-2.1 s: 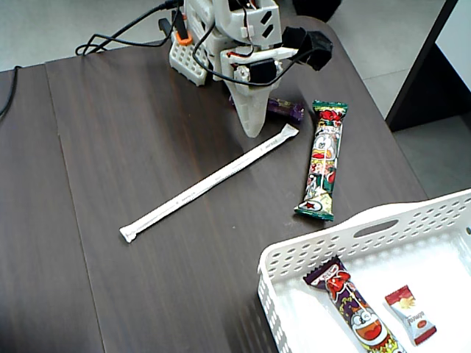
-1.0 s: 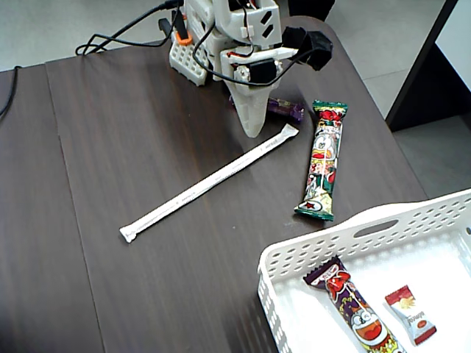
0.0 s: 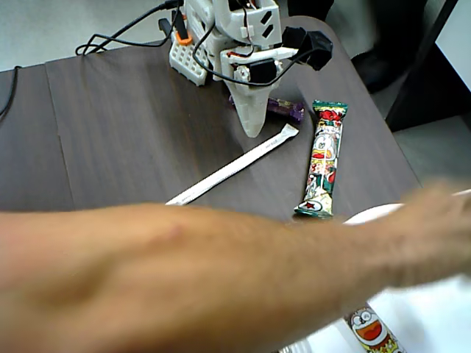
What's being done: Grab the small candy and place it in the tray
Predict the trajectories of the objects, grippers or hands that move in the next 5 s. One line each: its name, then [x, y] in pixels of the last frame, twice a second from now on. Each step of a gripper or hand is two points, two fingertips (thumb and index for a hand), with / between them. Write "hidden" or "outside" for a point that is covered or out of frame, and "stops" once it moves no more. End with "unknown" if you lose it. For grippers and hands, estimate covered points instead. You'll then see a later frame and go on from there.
white robot gripper: [252, 137]/[253, 133] [252, 137]/[253, 133] [253, 137]/[254, 133] [255, 137]/[255, 134] [254, 143]/[255, 139] [249, 156]/[251, 152] [245, 185]/[248, 179] [241, 226]/[246, 215] [227, 243]/[241, 216] [235, 250]/[249, 218] [241, 249]/[252, 220]
human hand: [422, 266]/[453, 254] [249, 204]/[272, 208] outside outside outside outside outside outside outside outside outside

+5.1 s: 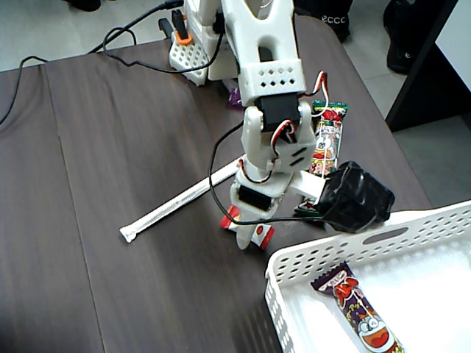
small red and white candy: [247, 227] [240, 223] [231, 212] [303, 238] [394, 274] [423, 302] stops
white robot gripper: [242, 249]/[252, 220] [237, 233]/[242, 219] [230, 222]/[234, 210] [306, 246]/[306, 236] [403, 279]/[399, 270] [410, 280]/[402, 261] [363, 222]/[360, 208] [282, 174]/[283, 164] [255, 146]/[258, 139] [244, 122]/[246, 118] [242, 136]/[244, 132]

